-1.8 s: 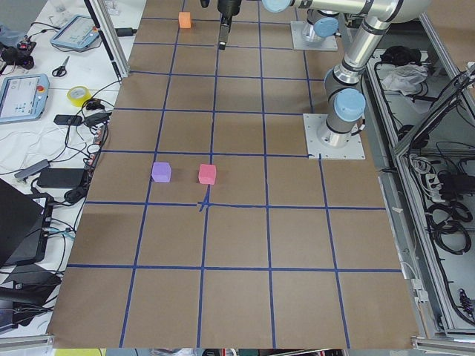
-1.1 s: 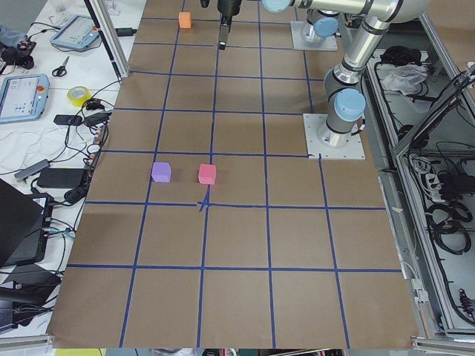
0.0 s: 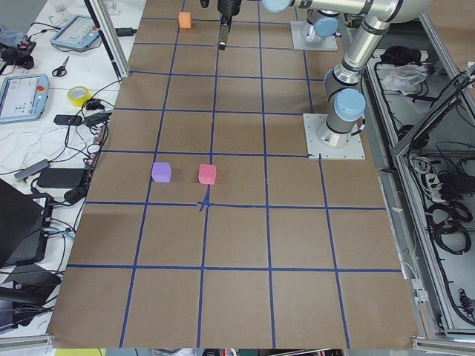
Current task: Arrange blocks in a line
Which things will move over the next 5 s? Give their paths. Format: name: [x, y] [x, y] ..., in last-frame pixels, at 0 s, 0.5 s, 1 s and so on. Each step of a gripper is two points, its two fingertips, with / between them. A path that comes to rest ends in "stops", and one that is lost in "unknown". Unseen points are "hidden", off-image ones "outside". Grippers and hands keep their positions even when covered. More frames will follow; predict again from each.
orange block: [185, 20] [185, 20] [185, 20] [185, 20] [185, 20] [185, 20] [185, 20] [185, 20] [185, 20] [186, 27] [187, 35]
left gripper: outside outside outside outside outside outside [187, 19]/[188, 10] [186, 22]/[187, 14] [186, 24]/[186, 17] [186, 31]/[187, 24] [187, 40]/[188, 33]

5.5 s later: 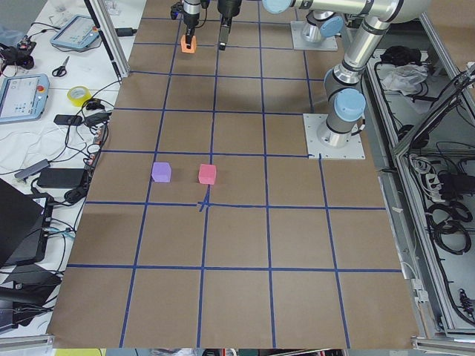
orange block: [189, 44] [193, 62] [197, 75] [199, 76] [199, 76] [199, 76] [199, 76] [199, 76] [199, 77] [192, 84] [185, 90]
left gripper: [189, 48]/[189, 41] [193, 67]/[194, 59] [197, 79]/[198, 72] [199, 78]/[200, 70] [199, 64]/[200, 53] [200, 29]/[200, 19] outside outside outside outside outside
right gripper: [222, 50]/[223, 39] [226, 54]/[226, 43] [228, 58]/[228, 46] [228, 59]/[228, 47] [227, 59]/[227, 47] [222, 59]/[223, 47] [213, 64]/[214, 53] [204, 70]/[206, 59] [196, 75]/[197, 66] [189, 84]/[191, 75] [183, 93]/[185, 84]

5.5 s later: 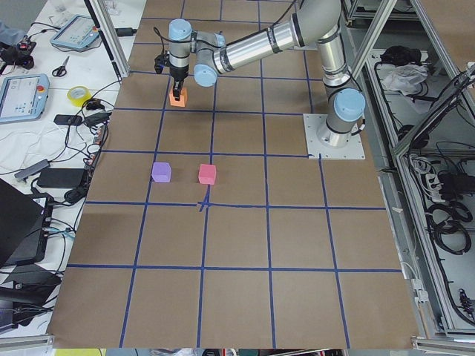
orange block: [178, 97] [174, 134] [177, 149] [181, 163] [184, 171] [186, 172] stops
right gripper: [177, 101]/[179, 93] [173, 138]/[175, 129] [176, 154]/[178, 145] [180, 168]/[182, 159] [182, 177]/[184, 166] [182, 179]/[184, 167] [183, 182]/[185, 168] [190, 144]/[190, 133] [200, 91]/[197, 82] [211, 64]/[210, 55] [220, 41]/[221, 30]

